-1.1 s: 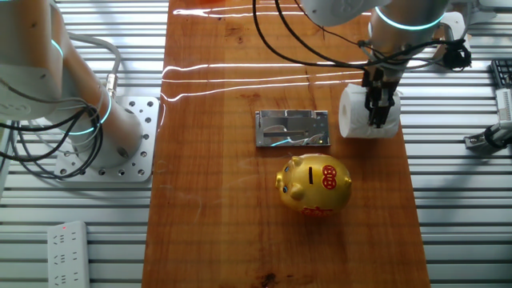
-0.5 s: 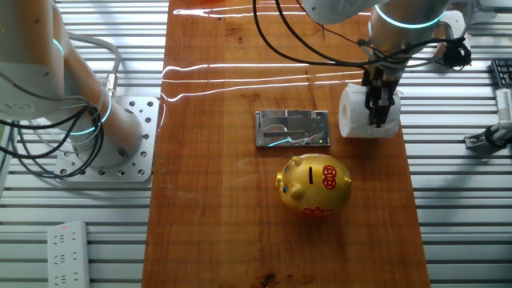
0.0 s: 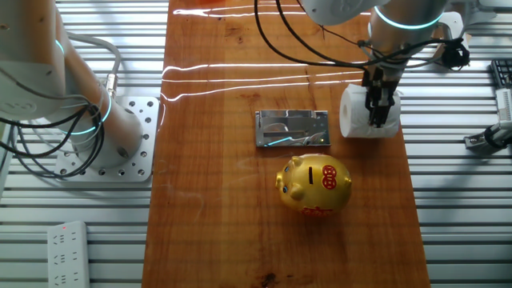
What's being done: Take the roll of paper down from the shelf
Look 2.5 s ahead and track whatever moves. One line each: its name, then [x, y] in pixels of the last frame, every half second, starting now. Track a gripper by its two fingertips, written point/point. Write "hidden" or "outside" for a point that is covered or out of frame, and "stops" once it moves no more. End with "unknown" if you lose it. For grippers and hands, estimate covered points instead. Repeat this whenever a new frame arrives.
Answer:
gripper: [368, 93]/[371, 122] [368, 95]/[371, 124] [367, 95]/[371, 124] [367, 91]/[372, 126] [367, 89]/[373, 125] [368, 73]/[373, 111]

